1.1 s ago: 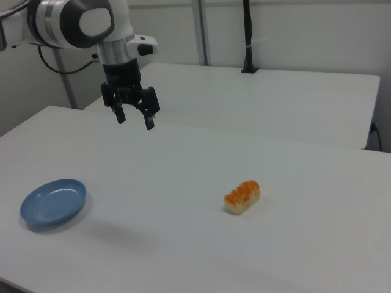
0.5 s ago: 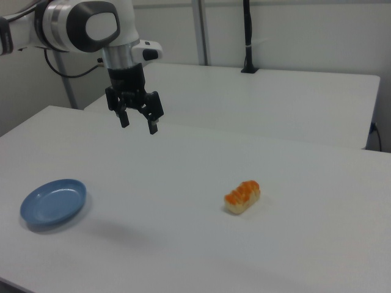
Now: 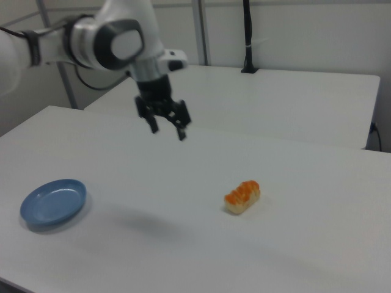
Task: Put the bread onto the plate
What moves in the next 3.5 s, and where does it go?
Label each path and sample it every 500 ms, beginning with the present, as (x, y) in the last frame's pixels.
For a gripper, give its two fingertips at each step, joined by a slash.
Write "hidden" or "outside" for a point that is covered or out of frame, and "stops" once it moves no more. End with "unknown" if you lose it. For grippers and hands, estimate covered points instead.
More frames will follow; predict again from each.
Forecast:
orange-topped bread: (243, 197) (243, 197) (243, 198) (230, 187) (178, 176) (86, 170) (64, 184) (48, 200)
gripper: (182, 139)/(156, 133) (241, 176)/(217, 169) (255, 197)/(233, 188) (250, 193)/(239, 188) (171, 160)/(161, 158) (89, 166)/(79, 164) (58, 183)/(45, 181) (63, 171)/(40, 168)

